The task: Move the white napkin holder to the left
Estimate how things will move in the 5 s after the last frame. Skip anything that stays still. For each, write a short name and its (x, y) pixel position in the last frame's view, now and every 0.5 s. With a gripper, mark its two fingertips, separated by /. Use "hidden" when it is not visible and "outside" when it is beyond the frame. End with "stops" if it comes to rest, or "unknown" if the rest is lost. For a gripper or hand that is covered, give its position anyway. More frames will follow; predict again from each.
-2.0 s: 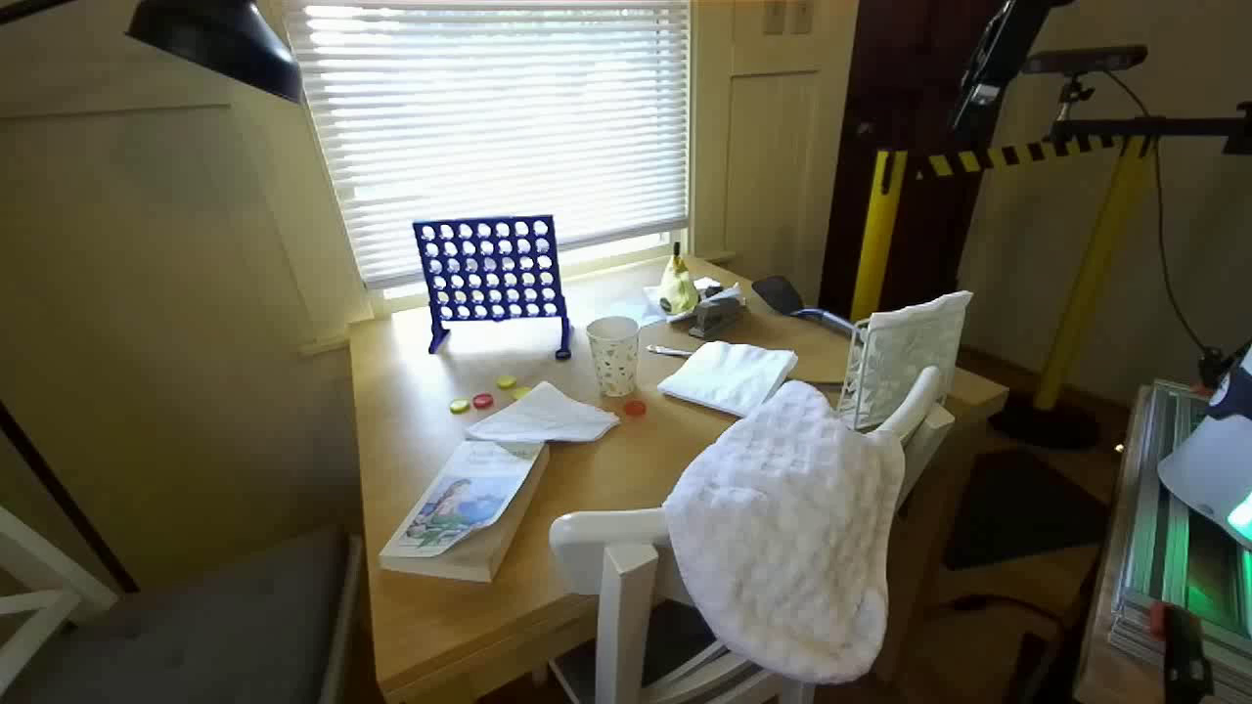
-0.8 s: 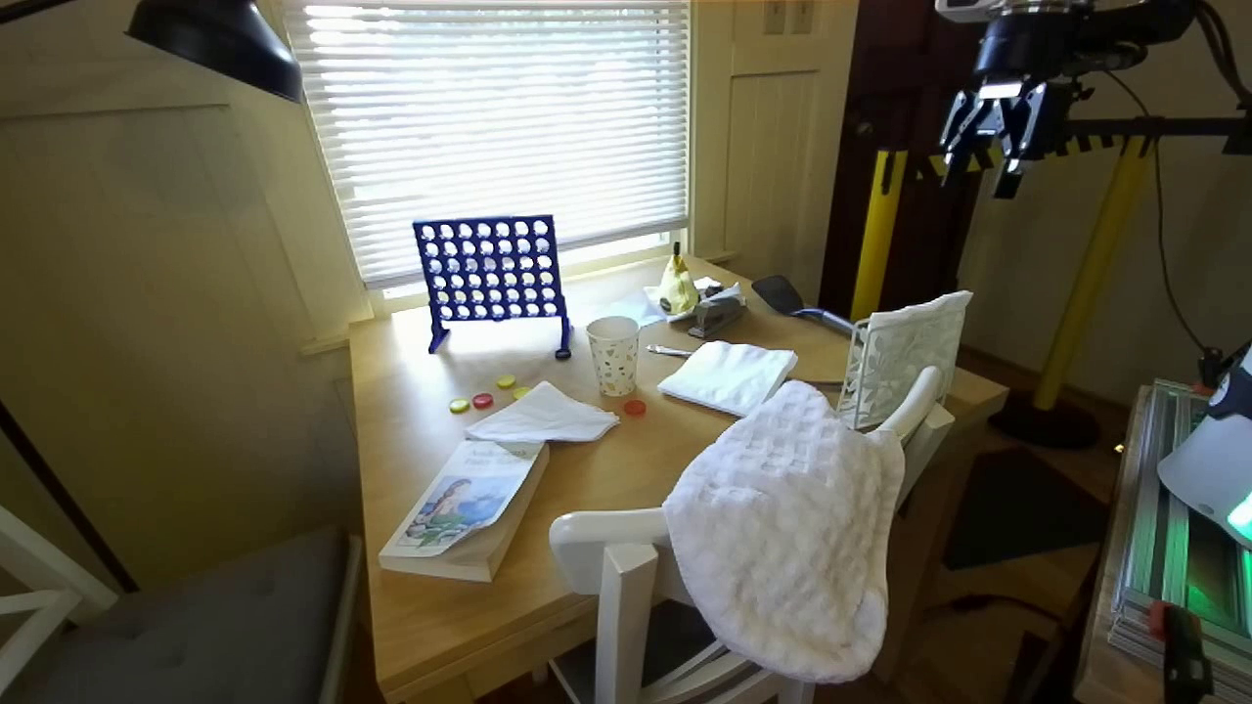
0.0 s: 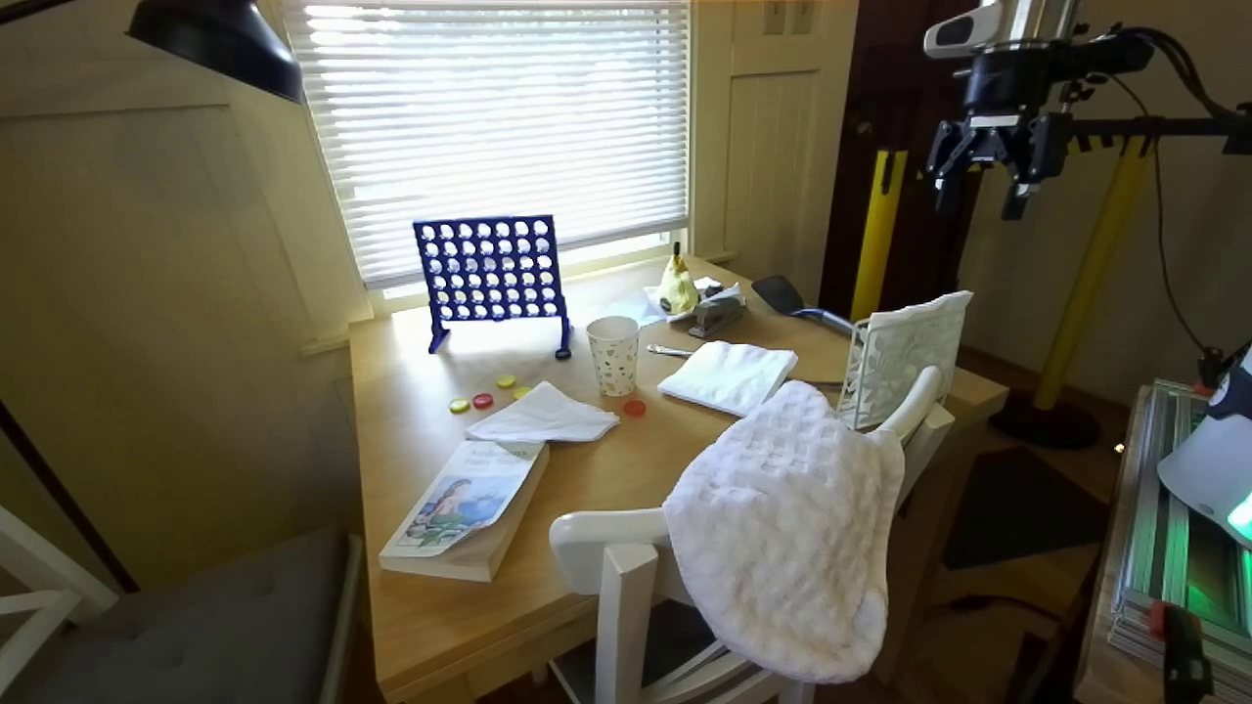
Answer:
white napkin holder: (902, 360) (902, 360) (902, 360) (902, 360) (902, 361) (893, 345) (882, 321) (859, 282) (834, 236) (808, 191) (785, 185)
gripper: (945, 210)/(1005, 219) (925, 242)/(983, 255) (904, 294)/(956, 311) (904, 300)/(956, 318) (909, 328)/(952, 342) (914, 342)/(931, 348) (894, 307)/(904, 311) (884, 254)/(893, 259) (868, 241)/(876, 246) (821, 170)/(827, 175) (769, 149)/(774, 153)

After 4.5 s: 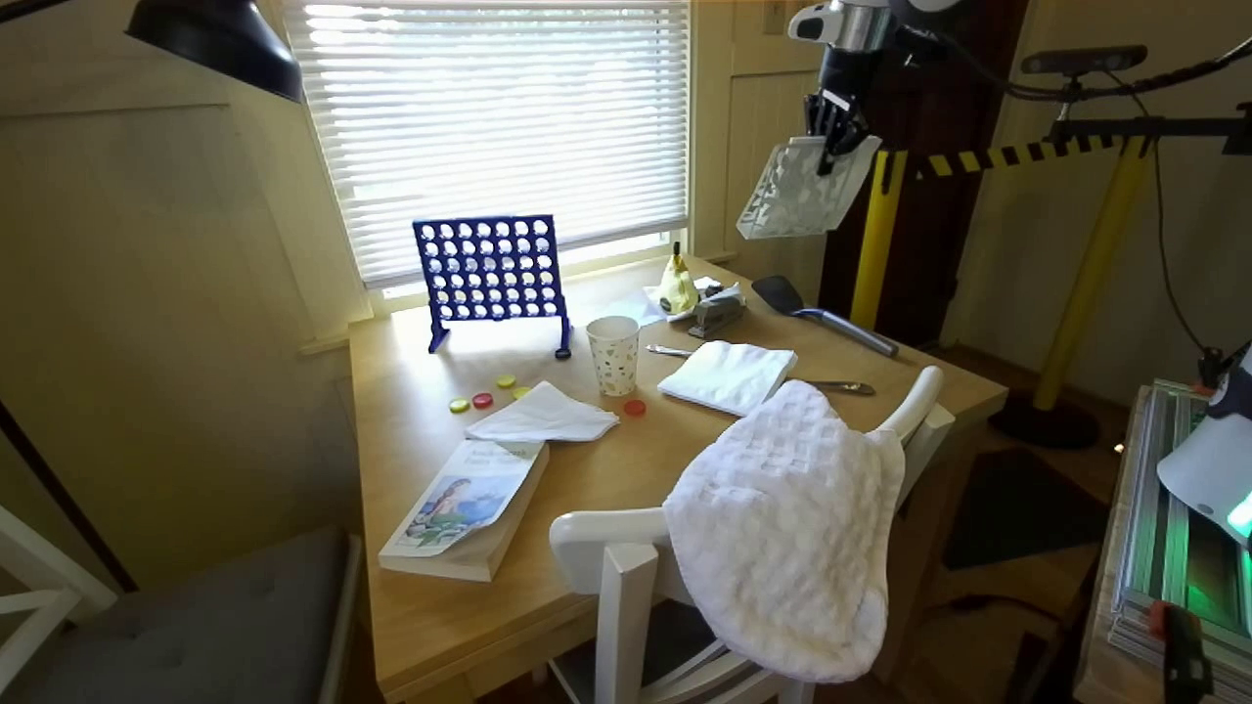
white napkin holder: (806, 188) (783, 185) (760, 182) (737, 202) (697, 204) (681, 212) (630, 250) (633, 263) (636, 275) (636, 285) (631, 287)
gripper: (816, 168)/(822, 172) (770, 150)/(775, 154) (772, 161)/(777, 165) (748, 181)/(755, 183) (704, 178)/(711, 180) (686, 185)/(694, 188) (635, 223)/(642, 225) (630, 252)/(638, 253) (635, 257)/(643, 258) (634, 275)/(642, 276) (620, 267)/(642, 270)

